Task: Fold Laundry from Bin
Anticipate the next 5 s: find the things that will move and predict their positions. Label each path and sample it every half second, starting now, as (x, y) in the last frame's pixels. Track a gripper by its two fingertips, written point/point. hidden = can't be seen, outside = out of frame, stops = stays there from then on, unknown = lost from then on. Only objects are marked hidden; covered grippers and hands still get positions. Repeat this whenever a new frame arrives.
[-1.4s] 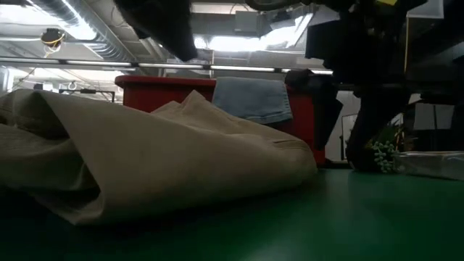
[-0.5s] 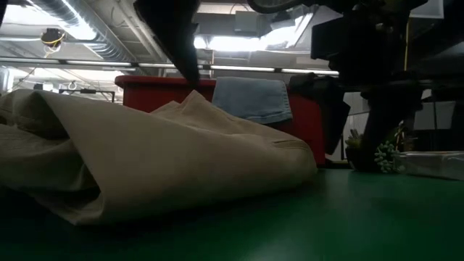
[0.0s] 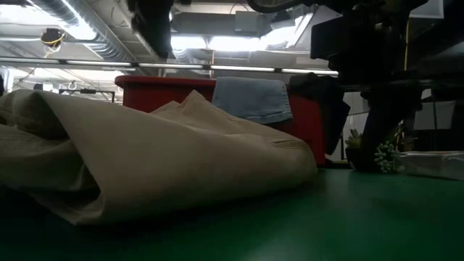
khaki trousers: (141, 156) (141, 156) (141, 156) (141, 156) (137, 156) (133, 155) (134, 149) (139, 135) (136, 124) (134, 98) (136, 105)
left gripper: (162, 59)/(167, 57) (167, 80)/(162, 80) (171, 101)/(157, 103) (175, 121)/(152, 127) (176, 124)/(154, 128) (178, 124)/(158, 128) (176, 112)/(157, 117) (165, 86)/(146, 93) (153, 74)/(136, 80) (127, 47)/(112, 52) (136, 64)/(120, 69)
right gripper: (329, 154)/(365, 167) (324, 152)/(356, 163) (319, 151)/(347, 159) (313, 149)/(339, 156) (310, 150)/(323, 165) (305, 154)/(309, 169) (297, 149)/(301, 156) (289, 123)/(293, 130) (269, 101)/(273, 107) (229, 77)/(233, 83) (242, 93)/(248, 99)

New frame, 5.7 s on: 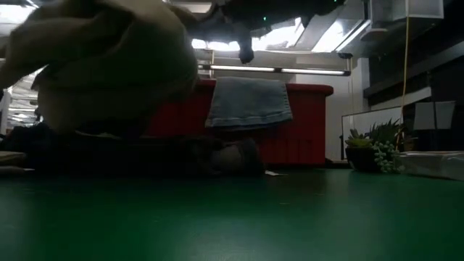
khaki trousers: (105, 62) (105, 98) (120, 112) (132, 112) (134, 111) (135, 111) (133, 115) (131, 123) (129, 130) (130, 126) (130, 126)
left gripper: (102, 7)/(88, 13) (109, 68)/(100, 71) (116, 100)/(105, 103) (127, 101)/(115, 104) (131, 93)/(117, 94) (129, 73)/(118, 70) (112, 74)/(105, 71) (82, 105)/(73, 102) (52, 136)/(42, 134) (129, 63)/(120, 58) (143, 90)/(132, 87)
right gripper: (185, 30)/(188, 36) (204, 91)/(207, 96) (221, 102)/(226, 107) (226, 105)/(231, 110) (225, 104)/(232, 112) (215, 88)/(225, 99) (206, 80)/(218, 92) (212, 110)/(228, 123) (218, 139)/(239, 154) (210, 76)/(220, 90) (210, 98)/(211, 109)

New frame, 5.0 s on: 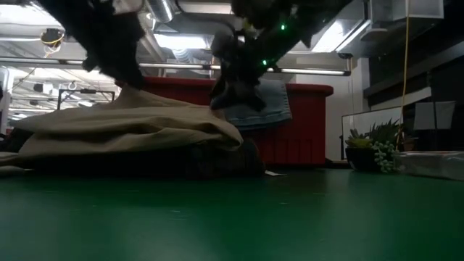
left gripper: (143, 90)/(132, 87) (134, 111)/(121, 112) (129, 120)/(115, 124) (133, 115)/(119, 119) (123, 115)/(110, 118) (110, 117)/(98, 119) (131, 110)/(122, 110) (137, 112)/(128, 113) (139, 116)/(129, 117) (133, 118)/(124, 119) (119, 119)/(110, 119)
right gripper: (210, 98)/(211, 109) (214, 116)/(220, 125) (214, 121)/(223, 130) (213, 113)/(221, 123) (216, 112)/(222, 123) (215, 112)/(221, 123) (215, 112)/(221, 123) (215, 112)/(221, 123) (215, 112)/(221, 123) (215, 115)/(222, 125) (216, 123)/(226, 133)

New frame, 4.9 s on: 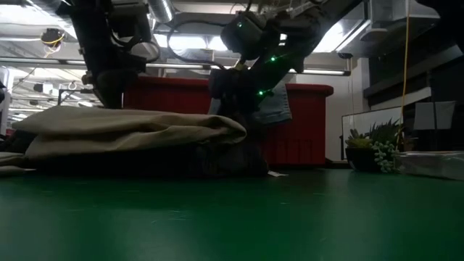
left gripper: (120, 118)/(110, 118) (116, 122)/(107, 122) (115, 109)/(108, 108) (114, 97)/(109, 95) (103, 109)/(105, 105) (102, 113)/(107, 108) (103, 112)/(107, 108) (112, 107)/(116, 102) (128, 95)/(132, 90) (132, 93)/(137, 88) (141, 98)/(146, 94)
right gripper: (216, 123)/(226, 133) (216, 123)/(226, 133) (210, 109)/(220, 122) (204, 94)/(214, 110) (202, 91)/(213, 108) (202, 91)/(213, 108) (202, 91)/(213, 108) (202, 91)/(213, 108) (202, 91)/(212, 108) (198, 88)/(210, 105) (212, 34)/(221, 47)

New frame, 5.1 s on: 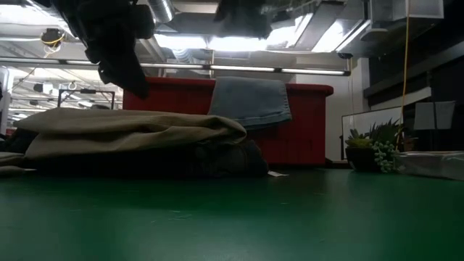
light blue jeans: (250, 102) (250, 102) (250, 102) (246, 101) (241, 99) (240, 99) (228, 40) (228, 36) (230, 36) (230, 36) (235, 36)
left gripper: (144, 99)/(148, 95) (144, 100)/(148, 96) (144, 100)/(148, 96) (144, 100)/(148, 96) (145, 100)/(149, 96) (145, 100)/(149, 96) (152, 94)/(158, 89) (184, 52)/(192, 46) (202, 32)/(210, 24) (214, 56)/(220, 48) (231, 66)/(231, 53)
right gripper: (216, 20)/(223, 33) (286, 33)/(296, 41) (310, 99)/(319, 100) (280, 109)/(286, 109) (271, 106)/(276, 107) (265, 94)/(269, 95) outside outside outside outside outside

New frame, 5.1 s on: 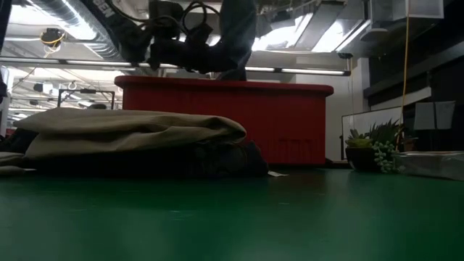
light blue jeans: (236, 36) (239, 36) (239, 36) (240, 36) (237, 36) (236, 38) (235, 42) (229, 47) (228, 45) (231, 47) (250, 54)
left gripper: (236, 67)/(233, 52) (241, 69)/(240, 52) (243, 69)/(241, 52) (247, 64)/(244, 50) (243, 53)/(241, 45) (239, 30)/(238, 25) (239, 11)/(238, 6) outside outside outside outside

